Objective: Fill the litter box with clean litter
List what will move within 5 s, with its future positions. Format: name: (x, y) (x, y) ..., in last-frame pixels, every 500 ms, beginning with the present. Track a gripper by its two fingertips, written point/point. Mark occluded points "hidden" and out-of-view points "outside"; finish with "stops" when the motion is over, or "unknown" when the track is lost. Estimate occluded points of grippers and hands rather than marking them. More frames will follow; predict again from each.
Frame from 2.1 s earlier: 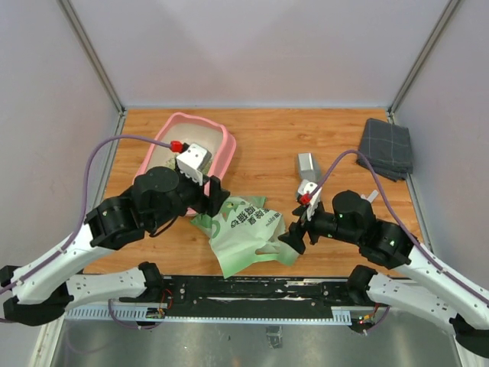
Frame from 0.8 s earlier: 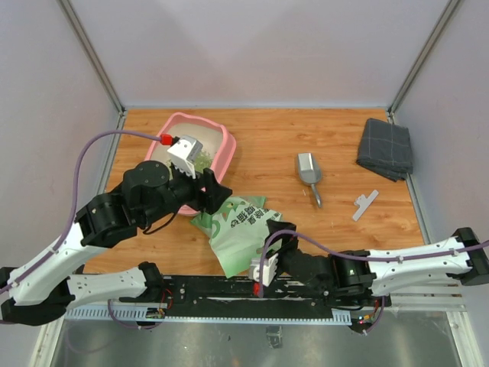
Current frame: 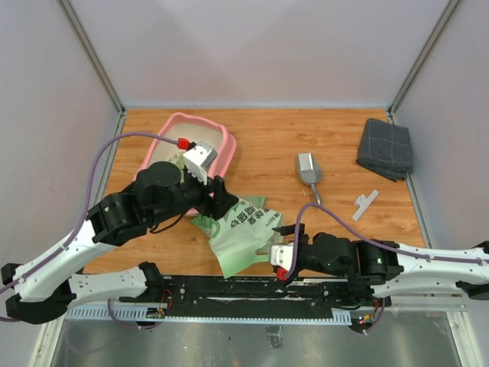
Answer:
green litter bag: (241, 232) (240, 231) (241, 228) (244, 222) (243, 219) (251, 220) (252, 221) (248, 221) stops
robot's left gripper: (222, 185)/(238, 197) (201, 174)/(219, 183) (205, 177)/(220, 188) (234, 205)/(242, 227) (244, 211)/(249, 230) (254, 220)/(254, 220) (251, 213)/(251, 213) (237, 208)/(237, 208) (234, 201)/(234, 201) stops
robot's right gripper: (269, 261)/(271, 230) (254, 260)/(254, 232) (260, 228)/(260, 227) (261, 225)/(262, 224) (262, 213)/(262, 212) (272, 213)/(272, 213) (272, 226)/(279, 200) (266, 216)/(271, 183) (257, 217)/(257, 181) (246, 210)/(243, 176) (241, 205)/(237, 170)

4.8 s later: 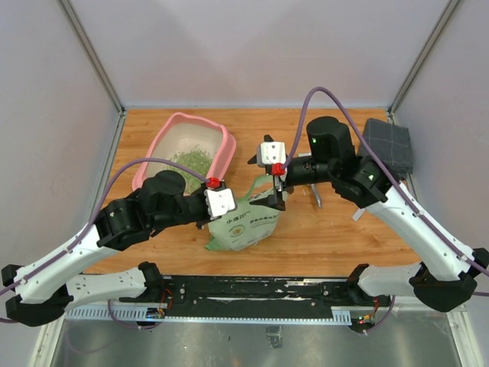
green litter bag: (244, 219) (245, 221) (243, 222) (244, 226) (246, 230) (250, 231) (252, 230) (252, 230) (248, 230) (245, 228) (242, 228)
robot's left gripper: (232, 203)/(232, 203) (231, 204)/(231, 204) (227, 205)/(227, 205) (226, 200)/(229, 207) (216, 190)/(229, 198) (222, 213)/(236, 218) (236, 226)/(245, 230) (244, 234)/(245, 235) (243, 234)/(243, 234) (240, 229)/(240, 229) (236, 233)/(236, 233)
robot's right gripper: (250, 202)/(247, 164) (241, 216)/(236, 186) (246, 213)/(244, 202) (259, 211)/(259, 210) (254, 216)/(254, 216) (257, 221)/(257, 221) (257, 221)/(257, 220) (259, 221)/(259, 217) (275, 228)/(287, 196) (285, 238)/(292, 203) (274, 232)/(274, 198)

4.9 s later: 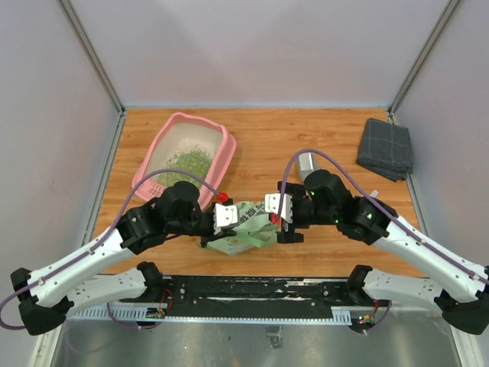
green litter bag: (241, 228) (243, 228) (244, 230) (242, 231) (241, 231) (243, 229) (241, 228) (237, 229) (234, 236) (236, 238) (237, 241)
robot's left gripper: (237, 234)/(237, 234) (231, 234)/(231, 234) (230, 236)/(230, 236) (231, 213)/(234, 233) (236, 203)/(248, 214) (240, 220)/(251, 227) (242, 226)/(242, 226) (237, 231)/(237, 231) (233, 235)/(233, 235) stops
robot's right gripper: (276, 231)/(276, 198) (267, 220)/(268, 190) (274, 232)/(273, 211) (270, 214)/(270, 213) (266, 209)/(267, 208) (268, 206)/(268, 205) (269, 212)/(275, 196) (263, 227)/(269, 192) (264, 232)/(265, 205) (246, 238)/(244, 214) (250, 233)/(250, 232)

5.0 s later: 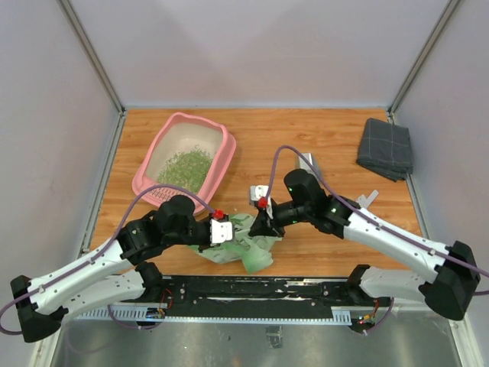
robot's right gripper: (251, 232)/(251, 232) (266, 231)/(266, 230) (272, 222)/(272, 221) (276, 225)/(282, 208) (300, 197)/(315, 176) (330, 188)/(346, 177) (350, 184)/(372, 182) (356, 195)/(370, 196) (357, 198)/(365, 199) (361, 202)/(367, 202) (360, 199)/(360, 198)

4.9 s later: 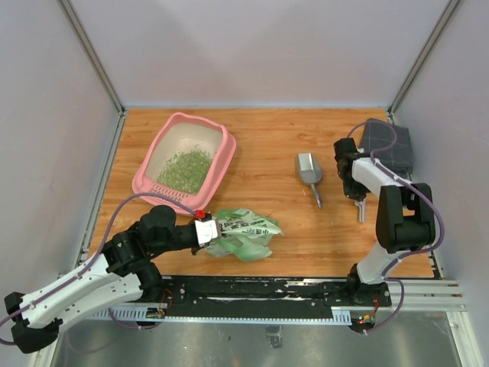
green litter bag: (239, 234) (240, 234) (240, 235) (241, 235) (240, 232) (241, 233) (241, 233) (241, 236) (239, 241) (238, 252) (238, 252)
white bag clip: (361, 204) (346, 197) (299, 225) (294, 240) (294, 241) (294, 241) (299, 238) (304, 236) (313, 217) (303, 200) (271, 205)
robot's left gripper: (226, 233)/(226, 233) (227, 233)/(227, 233) (228, 233)/(228, 233) (230, 232)/(230, 232) (227, 227)/(227, 227) (227, 227)/(227, 227) (229, 228)/(229, 228) (231, 226)/(232, 231) (233, 222)/(236, 238) (237, 217)/(241, 234) (238, 199)/(242, 223)
robot's right gripper: (361, 199)/(362, 199) (347, 190)/(348, 190) (302, 224)/(302, 223) (292, 238)/(299, 237) (290, 237)/(302, 232) (286, 243)/(299, 237) (294, 239)/(299, 236) (304, 234)/(304, 234) (315, 218)/(315, 218) (312, 198)/(312, 197) (282, 207)/(282, 207)

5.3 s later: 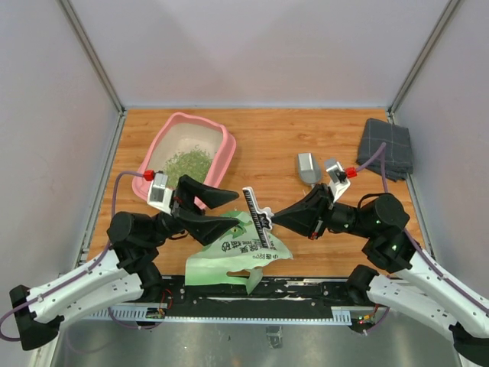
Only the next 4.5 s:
green litter bag: (238, 252) (238, 252) (238, 252) (238, 252) (238, 252) (238, 252) (238, 252) (238, 252) (238, 249) (238, 240)
white bag clip: (258, 217) (254, 222) (249, 228) (249, 228) (249, 228) (266, 221) (281, 218) (290, 228) (287, 233) (278, 238)
robot's left gripper: (239, 195)/(239, 218) (245, 196)/(243, 210) (246, 205)/(246, 206) (248, 205)/(248, 205) (250, 204)/(250, 205) (234, 191)/(239, 203) (242, 221)/(248, 238) (240, 235)/(244, 257) (243, 239)/(245, 258) (241, 245)/(241, 245)
robot's right gripper: (271, 217)/(271, 217) (263, 221)/(263, 221) (267, 231)/(267, 217) (259, 235)/(260, 219) (256, 230)/(257, 224) (272, 226)/(273, 219) (292, 220)/(293, 212) (304, 233)/(304, 225) (300, 235)/(300, 227) (299, 243)/(298, 235)

